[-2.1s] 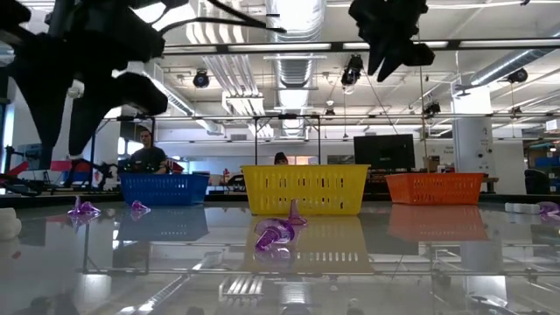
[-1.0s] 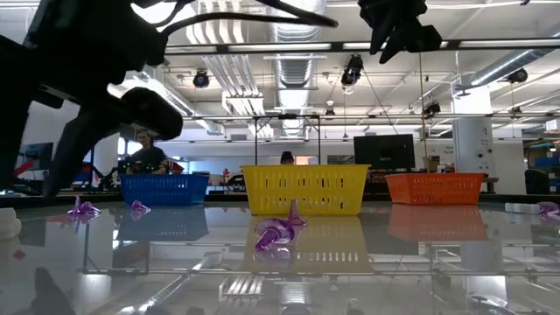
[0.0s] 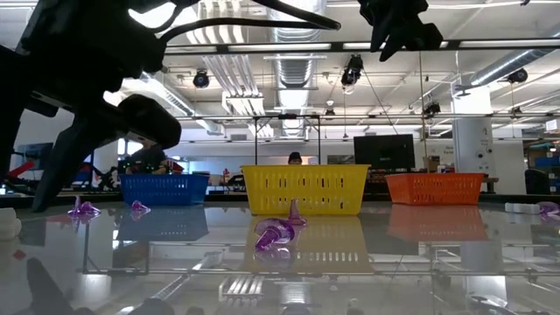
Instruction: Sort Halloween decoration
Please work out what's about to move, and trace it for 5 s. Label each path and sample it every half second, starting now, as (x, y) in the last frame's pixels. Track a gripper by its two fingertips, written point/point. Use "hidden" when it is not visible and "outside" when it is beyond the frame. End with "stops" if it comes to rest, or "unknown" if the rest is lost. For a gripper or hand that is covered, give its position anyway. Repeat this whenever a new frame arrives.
white plastic vampire teeth: (4, 224) (4, 224) (9, 223) (10, 222) (62, 171) (204, 125) (257, 118) (267, 147) hidden hidden hidden
robot's left gripper: (30, 203)/outside (19, 213)/outside outside outside (39, 171)/(39, 171) (219, 119)/(219, 119) (264, 111)/(264, 111) (271, 149)/(271, 149) (277, 157)/(273, 154) (253, 127)/(246, 122) (216, 123)/(209, 120)
robot's right gripper: (373, 52)/(380, 60) (373, 52)/(380, 59) (373, 52)/(380, 59) (374, 52)/(380, 59) (373, 52)/(380, 59) (375, 49)/(381, 56) (375, 49)/(381, 56) (374, 54)/(380, 61) (395, 57)/(400, 64) (391, 51)/(392, 61) (354, 60)/(353, 72)

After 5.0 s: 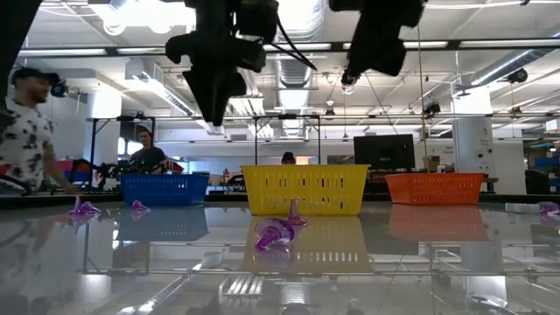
purple spinning top: (294, 214) (294, 214) (294, 215) (295, 215) (310, 176) (329, 126) (360, 100) (408, 111) (429, 137) hidden hidden
robot's left gripper: (216, 123)/(209, 120) (202, 75)/(197, 69) (188, 56)/(184, 50) (189, 59)/(185, 53) (189, 59)/(185, 53) (188, 59)/(184, 53) (179, 71)/(174, 66) (177, 78)/(172, 75) (167, 81)/(163, 81) stops
robot's right gripper: (354, 60)/(353, 72) (348, 146)/(344, 154) (301, 175)/(299, 180) (303, 212)/(301, 213) (300, 212)/(300, 212) (308, 147)/(308, 147) (379, 86)/(379, 86) (415, 97)/(415, 97) (437, 136)/(437, 136) (430, 168)/(431, 168) (427, 173)/(430, 172)

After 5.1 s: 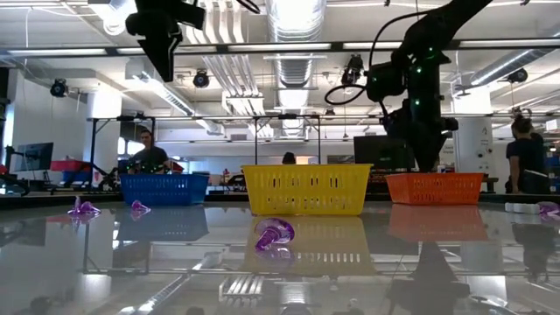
robot's left gripper: (170, 81)/(168, 82) (180, 91)/(178, 92) (231, 114)/(230, 114) (257, 148)/(257, 146) (275, 167)/(277, 164) (283, 175)/(288, 172) (281, 187)/(286, 184) (276, 190)/(281, 187) (277, 194)/(283, 192) (285, 178)/(288, 176) (281, 163)/(282, 160)
robot's right gripper: (426, 172)/(430, 171) (408, 161)/(414, 159) (400, 154)/(407, 152) (402, 154)/(409, 152) stops

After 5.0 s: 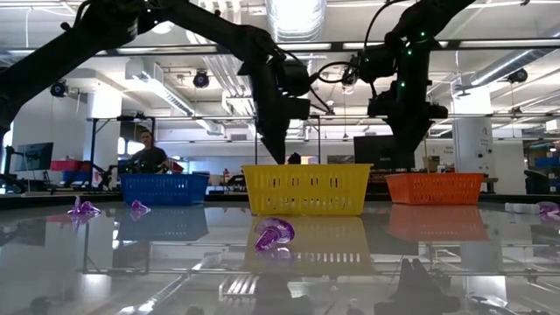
robot's left gripper: (281, 163)/(282, 160) (243, 155)/(242, 154) (227, 112)/(230, 109) (212, 73)/(215, 70) (205, 58)/(209, 55) (204, 56)/(207, 53) (204, 56)/(207, 53) (203, 55)/(206, 52) (191, 42)/(194, 40) (184, 31)/(188, 28) (185, 31)/(188, 29)
robot's right gripper: (403, 154)/(411, 154) (362, 140)/(368, 145) (349, 137)/(353, 142) (324, 171)/(328, 174) (314, 191)/(317, 193) (315, 211)/(319, 211) (320, 212)/(320, 212) (312, 176)/(312, 176) (281, 150)/(281, 150) (274, 137)/(275, 138) (276, 176)/(283, 181)

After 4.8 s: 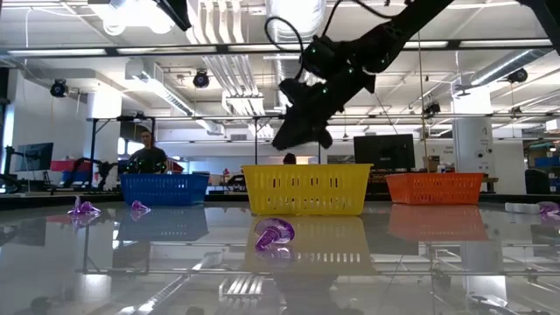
green spinning top: hidden hidden hidden hidden hidden hidden hidden hidden (235, 150) (205, 149) (187, 163)
robot's right gripper: (274, 147)/(277, 150) (271, 178)/(277, 183) (275, 201)/(282, 205) (281, 203)/(289, 207) (288, 206)/(295, 209) (293, 217)/(294, 217) (280, 196)/(280, 196) (271, 182)/(271, 182) (235, 144)/(235, 144) (205, 144)/(206, 144) (188, 155)/(188, 156)

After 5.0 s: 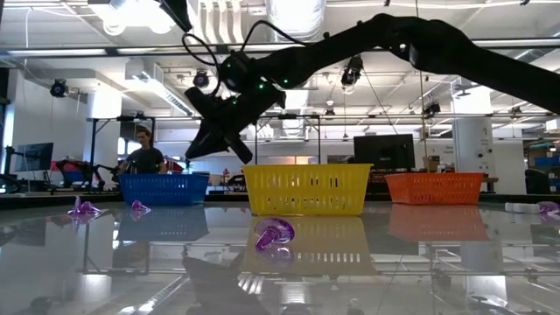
robot's left gripper: (186, 33)/(189, 31) (186, 33)/(189, 30) (186, 33)/(189, 30) (186, 32)/(189, 29) (186, 33)/(189, 30) (177, 55)/(179, 53) (162, 67)/(163, 65) (152, 82)/(152, 81) stops
robot's right gripper: (188, 155)/(188, 156) (189, 158)/(190, 158) (193, 157)/(200, 162) (271, 169)/(276, 171) (306, 173)/(310, 175) (334, 123)/(338, 126) (386, 97)/(392, 101) (455, 127)/(463, 128) (490, 171)/(500, 172) (508, 187)/(519, 187) (526, 213)/(537, 212)

